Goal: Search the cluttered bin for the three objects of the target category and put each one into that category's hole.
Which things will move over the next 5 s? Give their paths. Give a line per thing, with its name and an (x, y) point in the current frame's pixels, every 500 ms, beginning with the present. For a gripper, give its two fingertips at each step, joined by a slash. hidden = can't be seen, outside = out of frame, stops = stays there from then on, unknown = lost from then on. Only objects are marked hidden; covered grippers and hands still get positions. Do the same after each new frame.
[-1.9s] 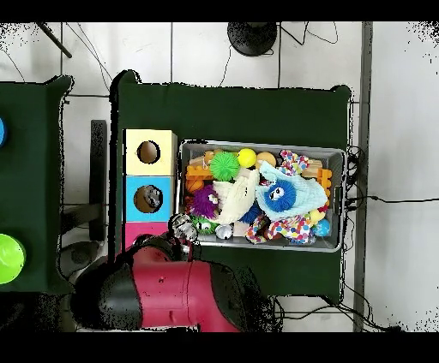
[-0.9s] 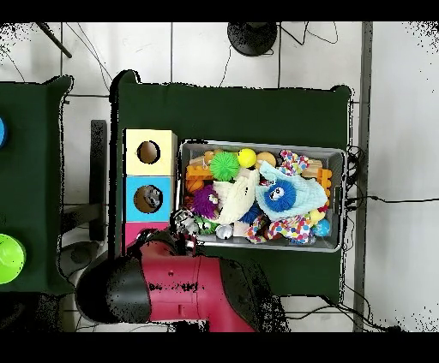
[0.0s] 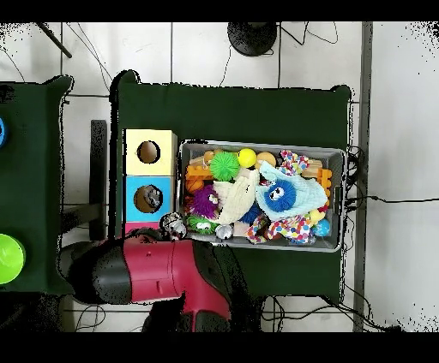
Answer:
shiny silver ball: (173, 225) (167, 222) (158, 218) (148, 210) (146, 206) (148, 206) (148, 205) (144, 202) (145, 198) (149, 196) (149, 195)
gripper: (169, 230)/(174, 230) (162, 226)/(168, 226) (154, 224)/(160, 224) (145, 215)/(150, 215) (143, 211)/(148, 211) (146, 211)/(151, 211) (146, 211)/(151, 212) (138, 207)/(143, 207) (130, 203)/(145, 204) stops

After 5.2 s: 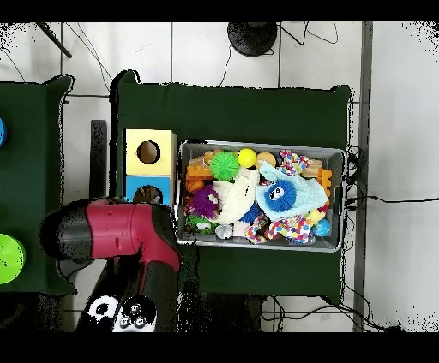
gripper: (134, 202)/(149, 204) (161, 189)/(176, 193) (178, 184)/(192, 189) (168, 187)/(183, 192) (169, 183)/(183, 188) (172, 211)/(187, 215) (190, 225)/(205, 230) (197, 239)/(212, 243) (202, 244)/(217, 246) (206, 254)/(220, 254) (211, 261)/(224, 261)

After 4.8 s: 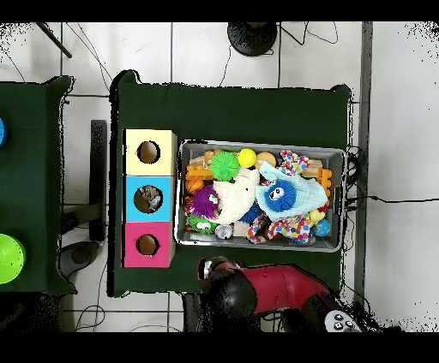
gripper: (210, 260)/(224, 260) (208, 264)/(221, 264) (204, 267)/(217, 267) (208, 259)/(221, 259) (215, 243)/(228, 244) (217, 234)/(229, 234) (215, 232)/(227, 232) (213, 232)/(226, 231) (214, 231)/(227, 231) stops

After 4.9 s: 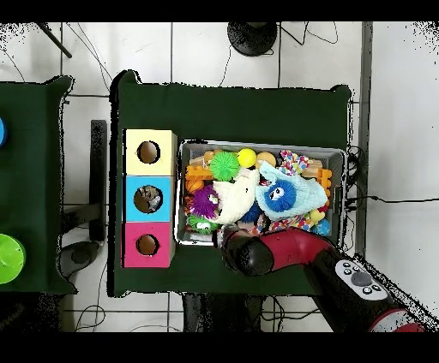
gripper: (218, 230)/(230, 230) (216, 231)/(228, 229) (216, 231)/(228, 229) (223, 228)/(225, 227) (223, 227)/(225, 227) (227, 223)/(228, 222) (231, 217)/(232, 217) (234, 215)/(234, 215) (234, 218)/(234, 218) (225, 217)/(225, 217) (223, 213)/(223, 213)

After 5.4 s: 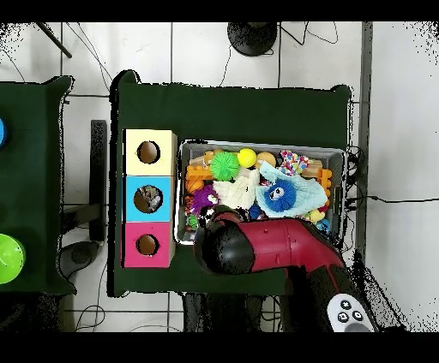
gripper: (225, 206)/(225, 206) (223, 207)/(224, 207) (215, 207)/(230, 208) (213, 205)/(228, 205) (209, 210)/(222, 211) (216, 215)/(230, 215) (221, 217)/(235, 216) (213, 222)/(226, 220) (210, 223)/(223, 220) (208, 225)/(220, 223) (208, 226)/(221, 223)

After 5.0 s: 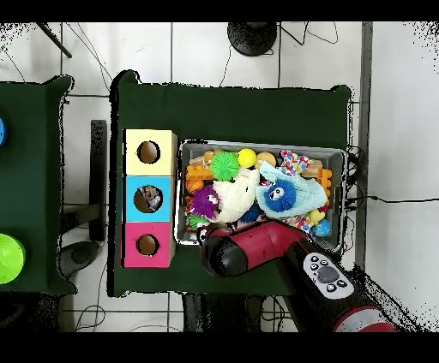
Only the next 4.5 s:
gripper: (208, 226)/(221, 223) (213, 225)/(226, 222) (215, 224)/(228, 222) (214, 224)/(227, 221) (216, 223)/(229, 221) (221, 224)/(234, 222) (222, 238)/(234, 234) (222, 237)/(234, 233) (222, 237)/(234, 233) (227, 236)/(239, 232)

